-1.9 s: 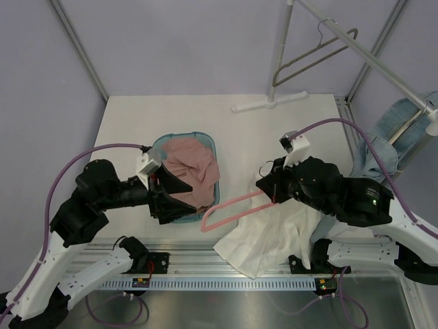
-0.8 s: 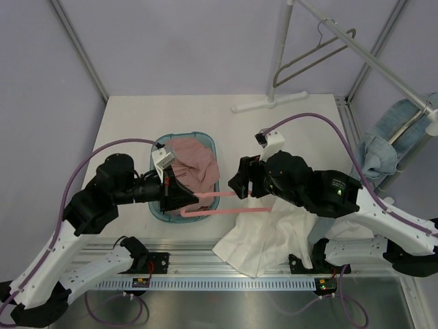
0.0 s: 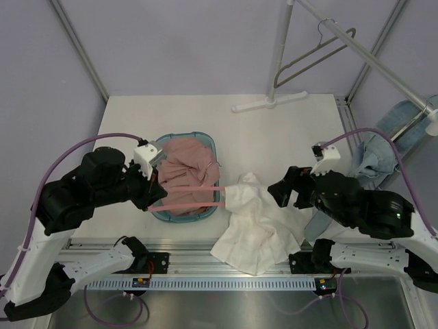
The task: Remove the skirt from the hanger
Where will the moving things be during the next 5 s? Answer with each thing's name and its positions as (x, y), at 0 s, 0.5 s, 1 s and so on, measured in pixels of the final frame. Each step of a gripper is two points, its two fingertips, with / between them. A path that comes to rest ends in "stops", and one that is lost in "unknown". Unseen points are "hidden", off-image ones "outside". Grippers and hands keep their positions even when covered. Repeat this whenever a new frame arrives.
pink hanger: (203, 195) (183, 190) (177, 188) (185, 167) (261, 128) (307, 98) (330, 78) (344, 84) (347, 82) (340, 88) (344, 87)
white skirt: (259, 225) (248, 222) (248, 220) (266, 223) (256, 221) (256, 221) (256, 221) (256, 221) (249, 215) (234, 199) (232, 186)
cream hanger: (407, 127) (407, 129) (407, 129) (399, 124) (400, 124) (408, 130) (407, 129) (404, 126) (405, 126) (407, 129) (406, 132)
robot's left gripper: (166, 192)/(166, 193) (143, 192)/(144, 192) (137, 190)/(137, 191) (138, 173)/(139, 174) (221, 124)/(222, 124) (272, 94)/(273, 95) (291, 71)/(291, 71) (302, 80)/(309, 85) (238, 62)/(262, 86) (212, 175)/(222, 201) (208, 173)/(225, 195)
robot's right gripper: (269, 187)/(291, 185) (240, 205)/(262, 201) (263, 202)/(263, 202) (280, 199)/(280, 199) (257, 210)/(257, 210) (255, 212)/(255, 212) (256, 212)/(256, 212) (258, 214)/(258, 214) (256, 212)/(256, 212) (245, 170)/(245, 170) (233, 166)/(233, 166)

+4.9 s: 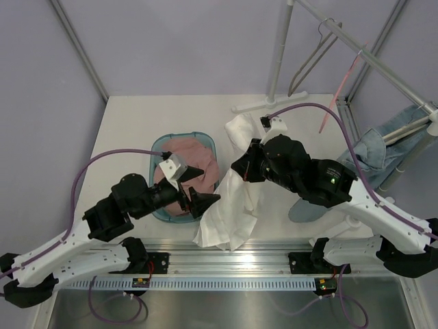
white skirt: (232, 186) (233, 186) (219, 159) (182, 142) (182, 169) (185, 183) stops
cream hanger: (407, 132) (404, 134) (401, 134) (401, 134) (402, 134) (403, 134) (404, 134) (401, 134) (399, 135) (399, 137) (399, 139)
robot's left gripper: (205, 173)/(221, 195) (227, 174)/(244, 196) (220, 158)/(221, 158) (171, 105)/(172, 106) (190, 178)/(191, 178) (178, 187)/(188, 184) (153, 165)/(174, 162) (202, 126)/(223, 134) (292, 121)/(305, 148) (333, 115)/(341, 143) (354, 138)/(357, 148)
robot's right gripper: (235, 165)/(235, 165) (232, 172)/(232, 172) (237, 176)/(254, 176) (259, 182)/(275, 181) (259, 191)/(276, 190) (257, 196)/(273, 196) (256, 200)/(273, 201) (255, 221)/(266, 223) (258, 231)/(265, 233) (259, 229)/(267, 231) (262, 229)/(269, 231)

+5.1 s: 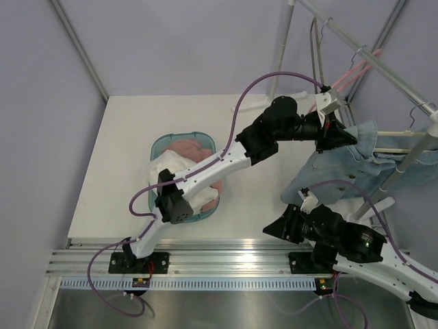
blue denim skirt: (361, 164) (359, 158) (342, 132) (261, 171) (221, 201) (211, 210) (225, 206) (246, 202) (253, 199) (233, 186) (205, 165)
cream hanger: (399, 140) (396, 125) (373, 102) (295, 136) (251, 173) (241, 186) (252, 186) (278, 187) (309, 193) (330, 205) (314, 210)
robot's left gripper: (356, 138)/(356, 139) (353, 127)/(354, 128) (329, 108)/(330, 110) (263, 139)/(265, 141) (216, 182)/(217, 183) (211, 188)/(212, 190) (207, 176)/(218, 199) (207, 193)/(214, 206) (203, 187)/(203, 187) (188, 181)/(188, 181) (151, 121)/(152, 122)
robot's right gripper: (264, 230)/(271, 232) (265, 228)/(272, 230) (260, 227)/(273, 230) (262, 221)/(275, 221) (261, 168)/(272, 166) (242, 167)/(249, 166) (255, 170)/(255, 170) (280, 162)/(280, 162) (318, 171)/(318, 171) (337, 169)/(337, 169) (309, 171)/(309, 171)

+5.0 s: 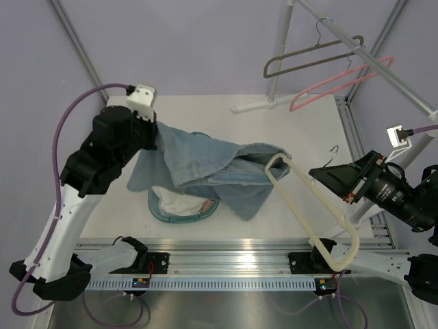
white skirt: (181, 184) (161, 180) (163, 181) (167, 183) stops
blue denim skirt: (209, 167) (155, 137) (170, 144) (178, 153) (192, 161) (190, 163) (190, 162) (184, 161) stops
cream hanger: (313, 209) (324, 226) (319, 228) (320, 231) (316, 232) (313, 232) (270, 208) (254, 191) (255, 187) (257, 184) (257, 175)
robot's left gripper: (156, 126)/(156, 126) (122, 79)/(122, 79) (141, 95)/(141, 95) (153, 112)/(154, 112) (178, 154)/(178, 154) (174, 169)/(181, 168) (168, 149)/(187, 153) (215, 172)/(230, 190) (225, 188)/(240, 210) (230, 190)/(243, 203) (228, 191)/(229, 192)
robot's right gripper: (311, 169)/(311, 169) (317, 187)/(317, 187) (313, 191)/(313, 191) (314, 195)/(314, 195) (309, 196)/(309, 196) (306, 197)/(306, 197) (270, 180)/(270, 180) (258, 167)/(258, 167) (260, 161)/(260, 161) (258, 163)/(258, 163) (264, 177)/(291, 178)

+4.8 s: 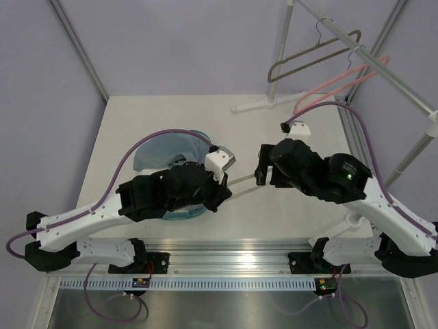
pink hanger: (343, 84) (344, 84) (342, 85) (344, 85) (345, 86) (345, 74) (337, 82) (342, 76) (329, 79) (344, 77) (335, 77)
cream hanger: (255, 182) (263, 159) (326, 136) (366, 122) (393, 114) (378, 115) (379, 121) (378, 121) (378, 123) (377, 122) (371, 124)
robot's left gripper: (230, 192)/(231, 193) (234, 174)/(235, 175) (299, 142)/(300, 143) (326, 129)/(327, 130) (351, 132)/(352, 132) (340, 128)/(362, 142) (298, 112)/(319, 133) (196, 173)/(214, 188) (184, 211)/(195, 216) (190, 217)/(201, 219) (200, 223)/(208, 225)
robot's right gripper: (258, 172)/(282, 173) (282, 216)/(282, 216) (273, 226)/(273, 226) (274, 225)/(274, 225) (275, 225)/(275, 225) (275, 225)/(275, 225) (259, 220)/(278, 222) (244, 208)/(265, 209) (246, 202)/(266, 204) (256, 202)/(270, 207) (252, 209)/(263, 214)

